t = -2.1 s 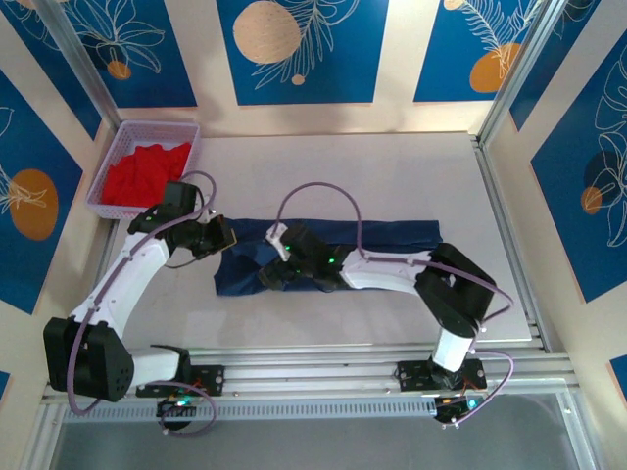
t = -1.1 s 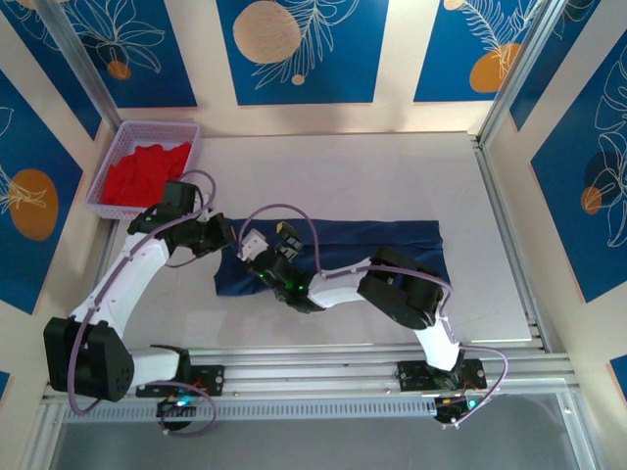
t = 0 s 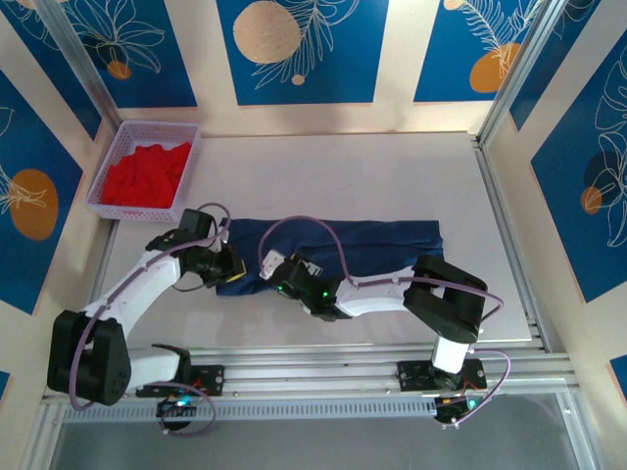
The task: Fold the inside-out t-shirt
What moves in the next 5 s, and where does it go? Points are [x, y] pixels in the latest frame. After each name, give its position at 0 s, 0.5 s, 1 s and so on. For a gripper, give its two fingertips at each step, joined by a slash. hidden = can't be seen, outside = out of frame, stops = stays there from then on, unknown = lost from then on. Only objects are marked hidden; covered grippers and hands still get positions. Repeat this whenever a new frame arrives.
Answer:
robot's left gripper: [243, 272]/[243, 272] [244, 266]/[244, 266] [247, 263]/[247, 263] [250, 281]/[260, 275] [242, 270]/[256, 265] [239, 262]/[252, 258] [247, 257]/[247, 257] [245, 255]/[245, 255] [235, 252]/[247, 249] [250, 276]/[260, 271] [239, 280]/[252, 275]
robot's right gripper: [286, 270]/[294, 257] [295, 259]/[297, 255] [299, 251]/[300, 248] [316, 283]/[320, 271] [310, 262]/[323, 255] [295, 250]/[304, 249] [301, 244]/[301, 244] [307, 242]/[307, 242] [306, 240]/[313, 239] [290, 259]/[294, 259] [303, 266]/[308, 266]

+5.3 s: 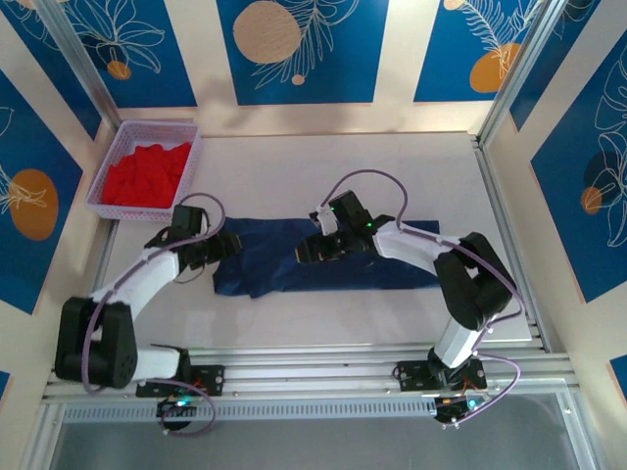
navy blue t-shirt: [332, 256] [332, 256] [332, 256] [332, 256] [313, 258] [257, 254] [252, 253] [247, 252] [253, 251] [263, 251] [276, 251]
robot's left gripper: [210, 256]/[235, 245] [218, 250]/[249, 244] [244, 251]/[266, 251] [255, 250]/[255, 250] [229, 250]/[229, 250] [176, 228]/[176, 228] [166, 219]/[166, 219] [174, 218]/[174, 218] [198, 213]/[198, 213] [222, 219]/[223, 219] [275, 223]/[279, 225]
robot's right gripper: [298, 256]/[311, 255] [304, 254]/[319, 252] [305, 254]/[320, 252] [305, 255]/[321, 253] [327, 238]/[344, 239] [338, 235]/[356, 237] [316, 239]/[328, 240] [318, 246]/[327, 247] [319, 246]/[327, 247] [318, 246]/[327, 247] [320, 241]/[331, 243]

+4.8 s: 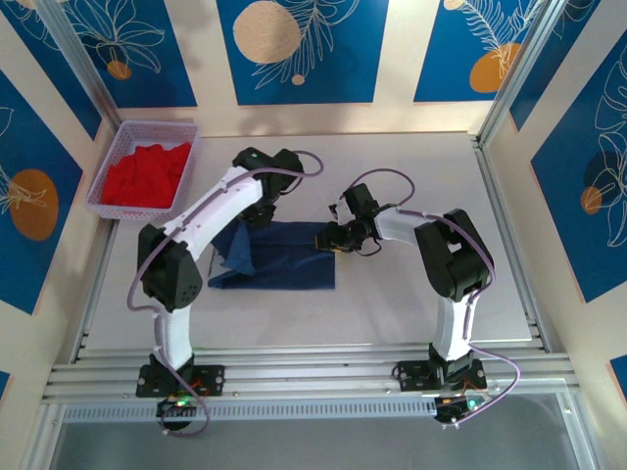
navy blue t-shirt: [268, 251] [282, 252] [282, 252] [282, 252] [283, 252] [283, 252] [284, 252] [290, 251] stops
robot's left gripper: [243, 218]/[243, 218] [312, 221]/[335, 229] [246, 250]/[274, 248] [272, 255]/[296, 251] [333, 264]/[355, 270] [292, 247]/[316, 254] [269, 258]/[294, 258] [289, 258]/[313, 264] [327, 275]/[348, 284] [311, 250]/[334, 262] [252, 260]/[277, 257]
robot's right gripper: [318, 246]/[327, 247] [348, 226]/[360, 232] [317, 214]/[335, 217] [305, 211]/[327, 208] [350, 197]/[372, 203] [324, 212]/[344, 214] [318, 219]/[324, 219] [351, 217]/[366, 219] [358, 245]/[372, 250] [343, 257]/[354, 262] [327, 269]/[335, 273]

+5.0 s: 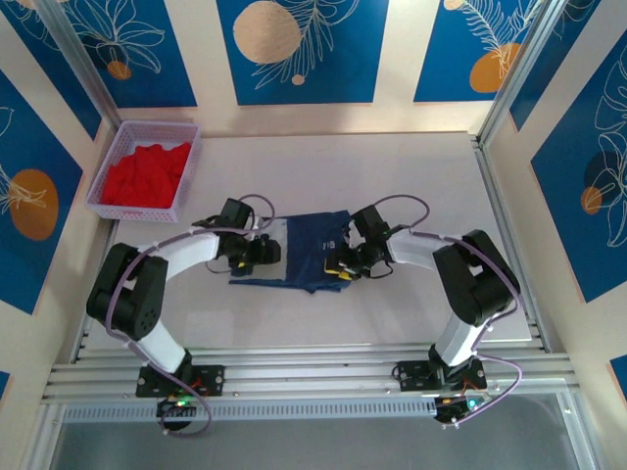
navy blue t-shirt: [294, 251] [302, 252] [301, 252] [299, 248] [303, 250] [303, 250] [303, 250] [304, 249] [307, 248] [305, 217] [303, 199]
robot's left gripper: [252, 260]/[277, 258] [307, 285]/[330, 291] [271, 255]/[295, 253] [275, 270]/[298, 271] [244, 239]/[272, 234] [248, 229]/[272, 223] [256, 228]/[272, 224] [272, 223]/[279, 221] [282, 221]/[282, 221] [278, 195]/[278, 195] [275, 121]/[275, 121]
robot's right gripper: [327, 269]/[335, 273] [330, 210]/[340, 213] [316, 238]/[328, 241] [316, 235]/[327, 238] [327, 204]/[346, 207] [321, 207]/[340, 211] [315, 214]/[330, 216] [314, 214]/[323, 216] [321, 214]/[321, 214] [319, 187]/[320, 187] [324, 117]/[325, 117]

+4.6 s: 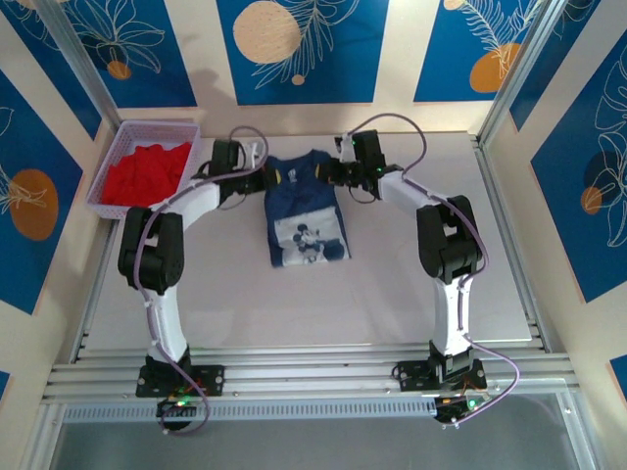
navy blue t-shirt: [305, 210] [303, 196] [304, 220] [305, 239] [304, 239] [304, 238] [326, 229] [363, 213] [394, 203] [415, 201] [437, 199]
robot's left gripper: [278, 178]/[278, 178] [276, 137]/[276, 137] [289, 229]/[289, 229] [277, 240]/[279, 240] [255, 232]/[276, 229] [269, 234]/[289, 232] [266, 239]/[287, 236] [243, 218]/[267, 215] [238, 228]/[262, 225] stops
robot's right gripper: [319, 172]/[319, 172] [322, 133]/[323, 133] [328, 228]/[329, 228] [327, 226]/[328, 226] [334, 210]/[351, 213] [328, 226]/[346, 232] [321, 229]/[328, 233] [357, 216]/[359, 216] [431, 189]/[433, 190] [466, 181]/[468, 180] [465, 182]/[484, 179]

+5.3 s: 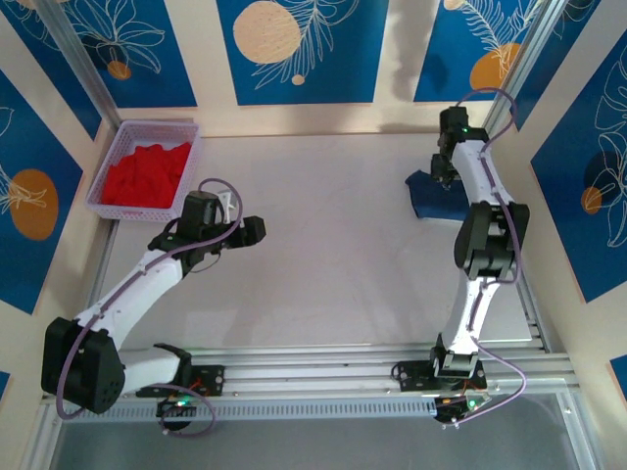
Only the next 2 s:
robot's left gripper: [238, 231]/[262, 227] [183, 225]/[220, 218] [175, 232]/[211, 229] [184, 229]/[218, 230] [185, 225]/[219, 225]
robot's right gripper: [442, 177]/[466, 176] [380, 196]/[416, 194] [392, 218]/[426, 216] [396, 222]/[429, 221] [399, 220]/[430, 220]

